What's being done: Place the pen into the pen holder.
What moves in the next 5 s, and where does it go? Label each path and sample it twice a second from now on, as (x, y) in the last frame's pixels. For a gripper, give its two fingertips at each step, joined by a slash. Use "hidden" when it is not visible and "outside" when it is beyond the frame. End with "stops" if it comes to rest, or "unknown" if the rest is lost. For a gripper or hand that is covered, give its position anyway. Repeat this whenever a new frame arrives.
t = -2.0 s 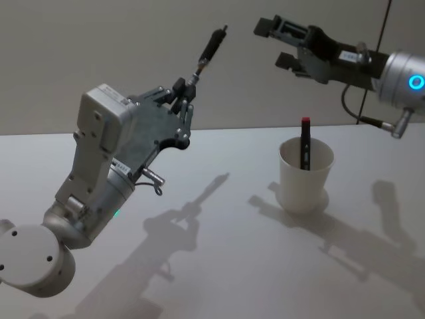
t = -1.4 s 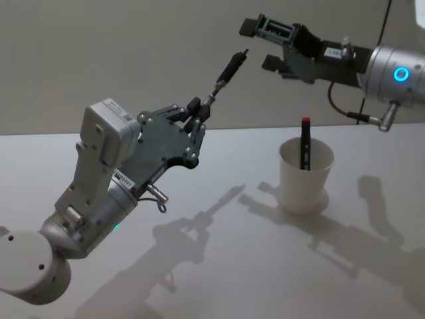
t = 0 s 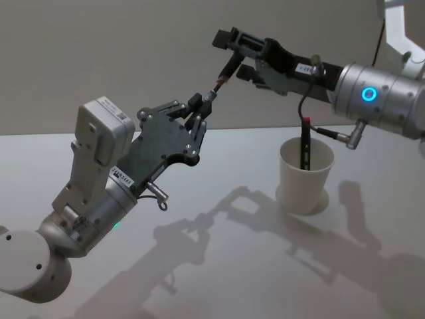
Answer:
left gripper: (199, 96)/(209, 103) (199, 96)/(209, 103) (199, 96)/(209, 103) (199, 96)/(209, 103) (199, 96)/(209, 103) (199, 96)/(209, 103) (200, 96)/(209, 104) (200, 96)/(209, 104) (200, 96)/(209, 104) (194, 89)/(218, 106) (184, 82)/(228, 114)
right gripper: (216, 40)/(239, 72) (211, 54)/(236, 82) (205, 58)/(230, 85) (202, 57)/(228, 85) (204, 61)/(225, 82) (208, 65)/(223, 80) (214, 70)/(220, 75) stops

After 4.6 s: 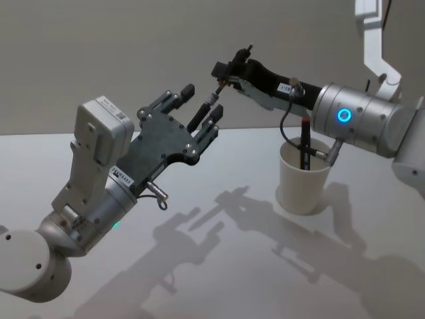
black ballpoint pen: (218, 90) (218, 89) (256, 61) (298, 39) (361, 41) (375, 52) (352, 74) (330, 97) (308, 129) (297, 159) (299, 160)
left gripper: (193, 87)/(220, 107) (182, 81)/(230, 116) stops
right gripper: (214, 70)/(220, 76) (214, 70)/(220, 75) (252, 39)/(259, 44) (295, 15)/(302, 19) (357, 19)/(365, 22) (367, 33)/(377, 34) (344, 56)/(354, 56) (321, 79)/(332, 78) (302, 96)/(317, 93) (290, 103)/(318, 93) (292, 89)/(332, 77)

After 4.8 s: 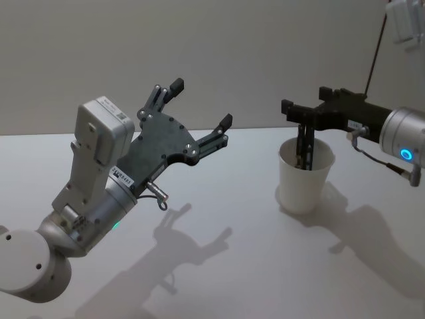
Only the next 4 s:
left gripper: (181, 80)/(230, 116) (181, 80)/(230, 116) (181, 83)/(229, 116) (178, 102)/(224, 126) (177, 106)/(223, 129) stops
right gripper: (284, 106)/(322, 93) (304, 62)/(347, 52) (361, 23)/(410, 17) (404, 4)/(424, 0) (385, 35)/(424, 29) (365, 71)/(415, 63) (348, 106)/(397, 94) (338, 127)/(387, 114) (329, 149)/(376, 134)

